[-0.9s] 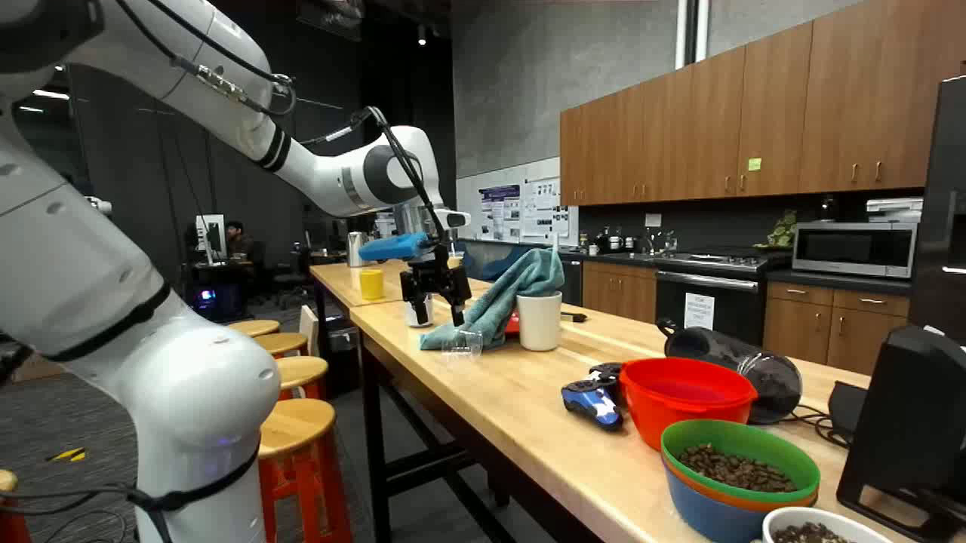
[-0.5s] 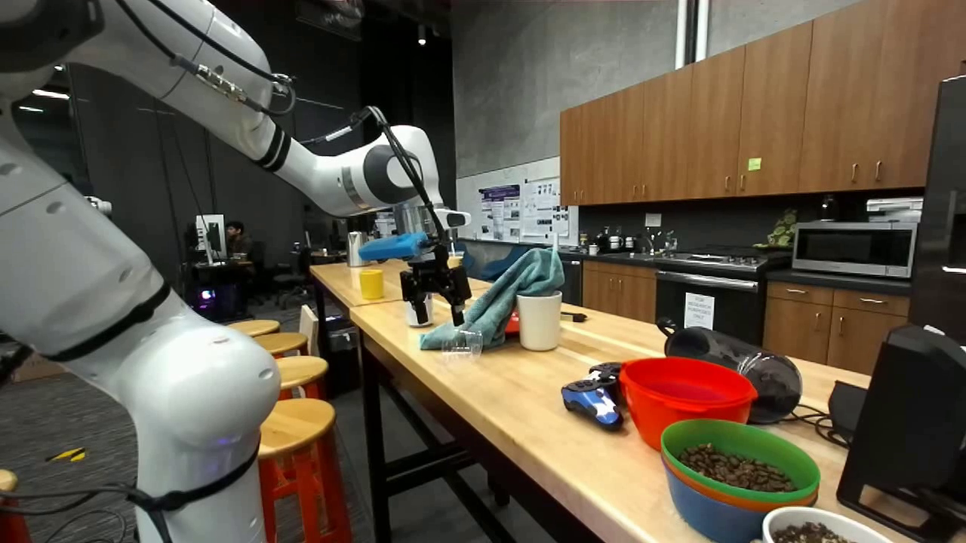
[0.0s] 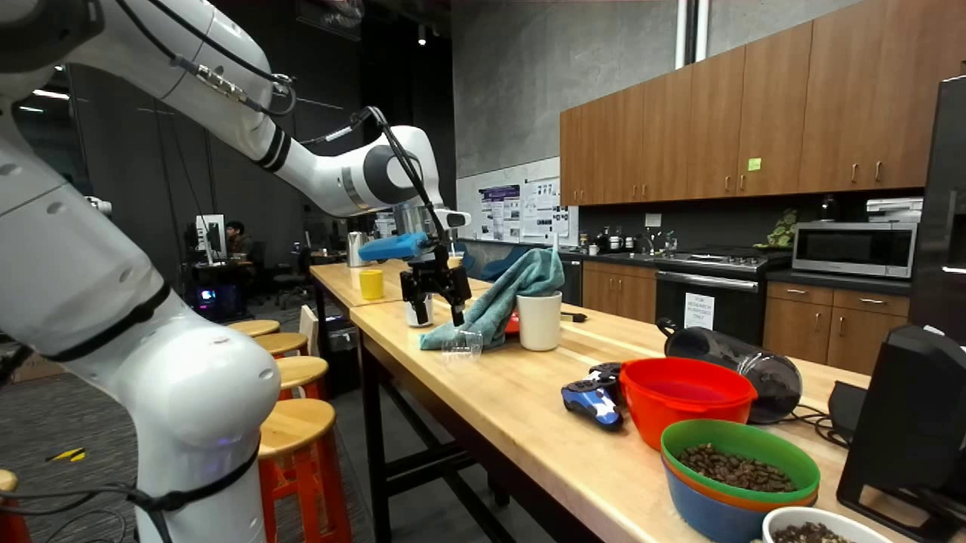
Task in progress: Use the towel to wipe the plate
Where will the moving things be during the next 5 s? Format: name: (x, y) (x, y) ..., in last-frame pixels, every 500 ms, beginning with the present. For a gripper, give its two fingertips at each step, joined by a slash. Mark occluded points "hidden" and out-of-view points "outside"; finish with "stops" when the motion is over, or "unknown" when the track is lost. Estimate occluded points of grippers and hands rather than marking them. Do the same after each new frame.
teal towel: (500, 302) (500, 302) (500, 302) (500, 302) (500, 305) (499, 308) (494, 308) (481, 315) (466, 318) (445, 312) (425, 307)
black two-finger gripper: (423, 323)/(459, 324) (423, 323)/(459, 324) (423, 303)/(458, 301) (438, 293)/(472, 284) (482, 296)/(513, 281) (500, 294)/(515, 285) (490, 295)/(497, 291) (474, 295)/(479, 292) (457, 289)/(462, 287) (435, 281)/(439, 280) (418, 271)/(422, 270)

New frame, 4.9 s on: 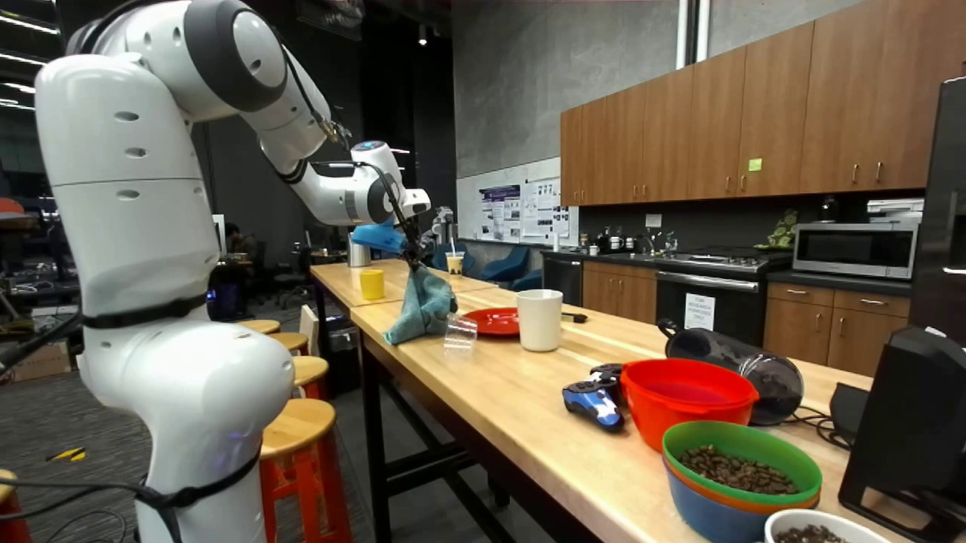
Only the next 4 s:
teal towel: (424, 306) (434, 313) (447, 315) (460, 317) (463, 318) stops
black two-finger gripper: (414, 270)/(418, 268) (446, 281)/(451, 280) (474, 291)/(478, 289) (501, 301)/(505, 298) (506, 303)/(510, 300) (509, 305)/(513, 302) (506, 306)/(511, 303) (484, 312)/(494, 308) (468, 305)/(481, 305)

